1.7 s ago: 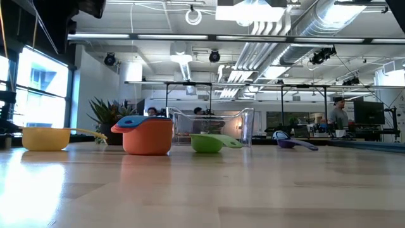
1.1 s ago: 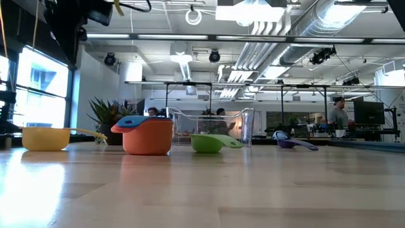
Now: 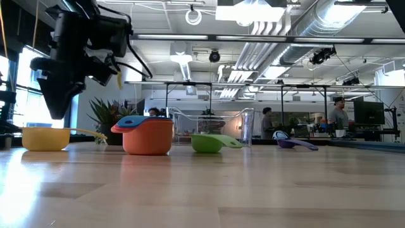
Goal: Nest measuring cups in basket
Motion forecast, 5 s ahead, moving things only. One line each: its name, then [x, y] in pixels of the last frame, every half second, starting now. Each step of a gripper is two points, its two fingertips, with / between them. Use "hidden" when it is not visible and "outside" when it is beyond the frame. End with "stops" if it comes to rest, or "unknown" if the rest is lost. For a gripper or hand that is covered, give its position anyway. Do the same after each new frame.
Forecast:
yellow measuring cup: [53, 138] [53, 138] [52, 138] [39, 127] [32, 73] [9, 38] [1, 60] [3, 113] [13, 144] [6, 141] [5, 141]
robot's left gripper: [59, 120]/[55, 120] [55, 133]/[50, 134] [52, 138]/[52, 138] [40, 130]/[40, 130] [34, 89]/[34, 89] outside outside outside outside outside outside
robot's right gripper: outside outside outside outside outside [184, 3]/[190, 5] [181, 6]/[186, 8] [179, 6]/[184, 8] stops

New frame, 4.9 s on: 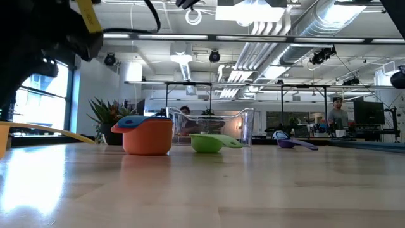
yellow measuring cup: [5, 141] [5, 141] [5, 141] [5, 141] [5, 141] [5, 141] [5, 141] [5, 141] [7, 141] [18, 145] [14, 105]
robot's left gripper: outside [11, 41]/[6, 28] [26, 11]/outside outside outside outside outside stops
robot's right gripper: [178, 5]/[183, 8] outside outside outside outside/[21, 17] outside/[3, 66] outside outside/[1, 111] outside/[15, 128] [2, 135]/[11, 137] [3, 109]/[4, 109]

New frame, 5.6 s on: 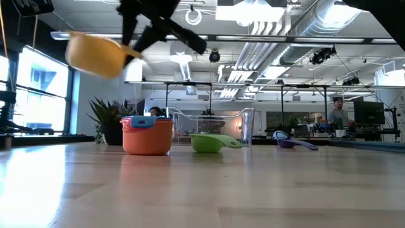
yellow measuring cup: [99, 55] [139, 84] [146, 102] [152, 114] [158, 123] [158, 123] [155, 123] [151, 123] stops
orange measuring cup: [147, 137] [147, 137] [147, 137] [151, 137] [156, 137] stops
robot's right gripper: [121, 66]/[121, 66] [160, 86]/[160, 86] [170, 106]/[170, 106] [169, 114]/[173, 115] [179, 114]/[187, 116] [185, 111]/[194, 112] [175, 129]/[185, 130] [168, 127]/[178, 129] [194, 101]/[202, 102] [203, 97]/[209, 96] [214, 88]/[218, 87]

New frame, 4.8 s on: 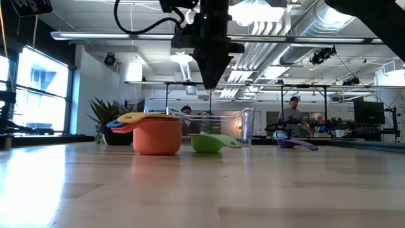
green measuring cup: [213, 142] [213, 142] [213, 142] [213, 142] [213, 142] [213, 142] [213, 142] [213, 142] [213, 142] [212, 137] [202, 115]
robot's left gripper: [39, 1]/outside [54, 6]/outside [72, 15]/[71, 5] [80, 21]/[80, 13] [85, 25]/[85, 18] [90, 30]/[91, 24] [94, 35]/[96, 30] stops
robot's right gripper: [208, 89]/[212, 89] [220, 91]/[223, 90] [227, 66]/[230, 65] [243, 57]/[246, 58] [248, 70]/[253, 73] [221, 79]/[228, 84] [214, 107]/[222, 112] [215, 126]/[224, 129] [214, 138]/[223, 141] [218, 142]/[218, 142] [213, 120]/[214, 120]

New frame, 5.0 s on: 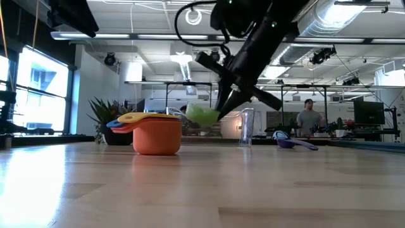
green measuring cup: [202, 115] [175, 94] [154, 83] [155, 104] [155, 108] [152, 120] stops
robot's right gripper: [213, 120]/[214, 120] [199, 74]/[199, 74] [170, 95]/[170, 95] [177, 112]/[177, 112] [176, 112]/[180, 113] [187, 107]/[193, 109] [220, 96]/[226, 97] [279, 78]/[283, 77] [353, 75]/[357, 75] outside outside

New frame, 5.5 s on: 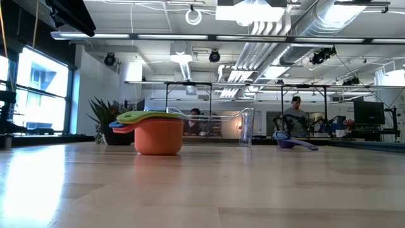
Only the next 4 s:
teal measuring cup: hidden hidden hidden hidden [363, 100] [283, 88] [202, 75] [165, 80] [160, 99]
robot's right gripper: outside outside outside outside [327, 99]/[327, 99] [217, 67]/[217, 67] [176, 54]/[176, 54] [157, 73]/[157, 73] [154, 91]/[154, 91]

